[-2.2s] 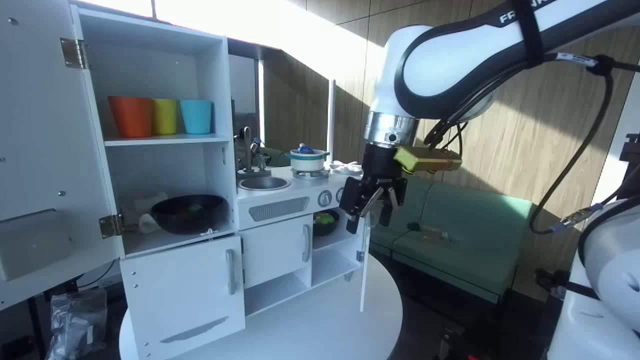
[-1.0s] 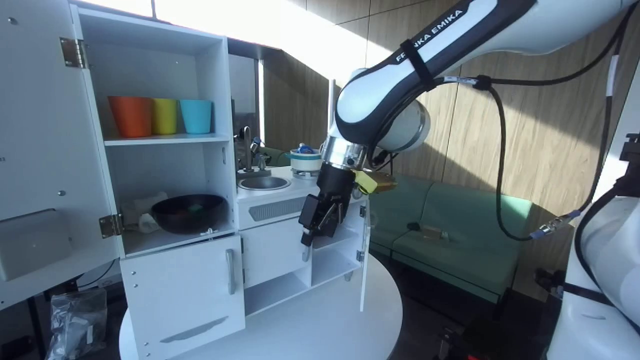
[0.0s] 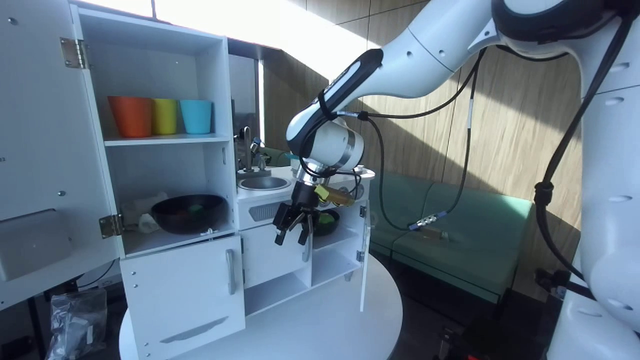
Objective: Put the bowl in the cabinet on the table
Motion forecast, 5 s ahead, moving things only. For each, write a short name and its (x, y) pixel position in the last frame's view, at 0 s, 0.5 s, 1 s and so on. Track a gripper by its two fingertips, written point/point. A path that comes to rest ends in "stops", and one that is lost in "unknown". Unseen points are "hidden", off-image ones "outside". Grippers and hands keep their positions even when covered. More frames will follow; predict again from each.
white cabinet door with window: (365, 258) (365, 258) (365, 258) (369, 258) (378, 256) (386, 252) (394, 248) (392, 249) (391, 250) (389, 252) (384, 254)
gripper: (301, 244)/(280, 244) (315, 247)/(291, 245) (335, 237)/(311, 233) (355, 238)/(329, 235) (376, 237)/(349, 234) (385, 233)/(357, 232) (361, 236)/(332, 235) (355, 240)/(327, 238) (356, 244)/(328, 241) (362, 264)/(334, 255) (338, 268)/(315, 251)

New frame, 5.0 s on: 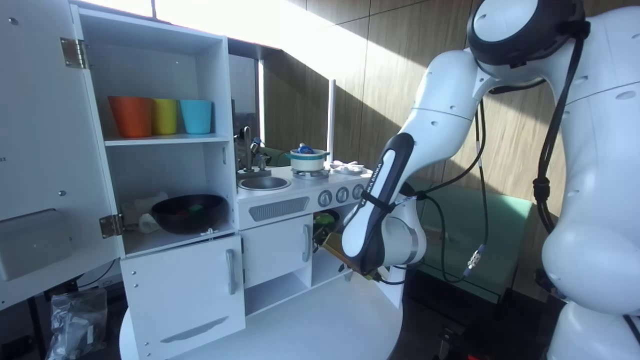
gripper: (338, 268)/(315, 251) (361, 276)/(343, 256) (359, 259)/(345, 238) (351, 244)/(339, 222) (345, 243)/(334, 222) (344, 247)/(334, 226) (342, 249)/(332, 227) (338, 249)/(329, 227) (335, 242)/(327, 219) (334, 241)/(327, 219) (331, 236)/(325, 219)

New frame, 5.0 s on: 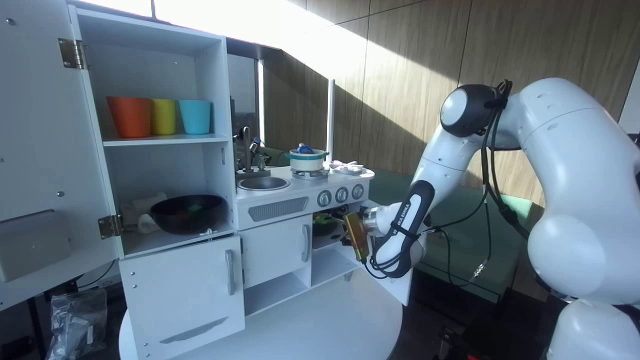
gripper: (331, 236)/(325, 219) (328, 228)/(327, 223) (330, 227)/(328, 223) (329, 230)/(327, 223) (324, 232)/(320, 221) (321, 228)/(320, 225) (328, 232)/(327, 229) (336, 238)/(334, 234) (334, 240)/(330, 230) (333, 240)/(327, 223) (329, 237)/(322, 219)

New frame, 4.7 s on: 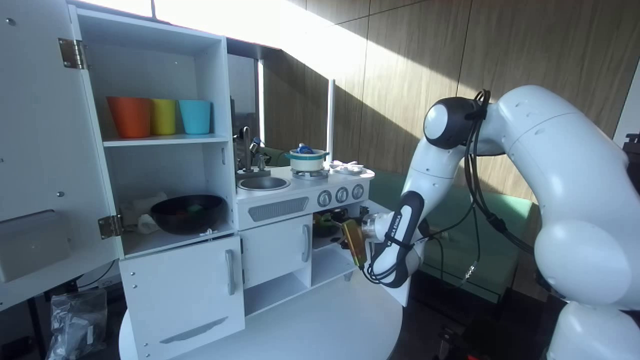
gripper: (331, 239)/(324, 221) (327, 235)/(322, 220) (326, 229)/(325, 226) (333, 231)/(331, 228) (336, 234)/(334, 230) (334, 232)/(331, 223) (335, 239)/(327, 218) (331, 240)/(321, 220) stops

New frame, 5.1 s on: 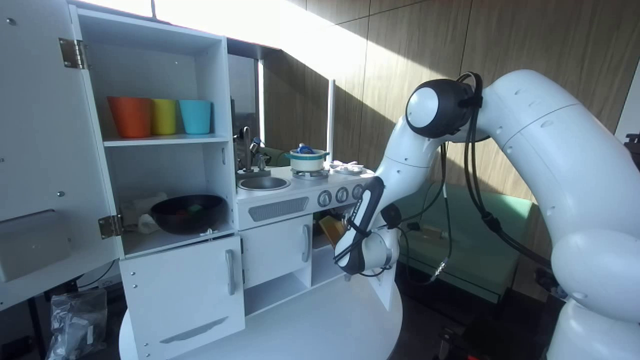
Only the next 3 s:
small black bowl: (317, 222) (320, 223) (325, 226) (330, 228) (335, 245) (340, 274) (344, 299)
green toy fruit: hidden (325, 217) (326, 218) (330, 220) (345, 244) (368, 284) (388, 319)
gripper: (326, 230)/(322, 223) (329, 231)/(327, 228) (341, 234)/(338, 231) (348, 235)/(346, 232) (362, 239)/(360, 236) stops

